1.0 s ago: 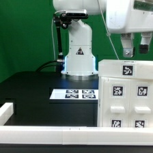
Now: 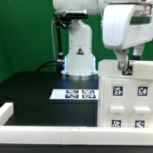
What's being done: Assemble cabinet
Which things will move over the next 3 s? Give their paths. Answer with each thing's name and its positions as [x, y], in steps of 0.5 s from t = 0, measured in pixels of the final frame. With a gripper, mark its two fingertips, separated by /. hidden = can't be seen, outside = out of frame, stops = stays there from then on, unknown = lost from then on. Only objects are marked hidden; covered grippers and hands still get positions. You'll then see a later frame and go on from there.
gripper: [125, 70]/[135, 65] [123, 70]/[136, 66] [115, 68]/[139, 67] [115, 67]/[142, 67] [116, 68]/[139, 67] [121, 67]/[135, 68] [130, 66]/[132, 69]

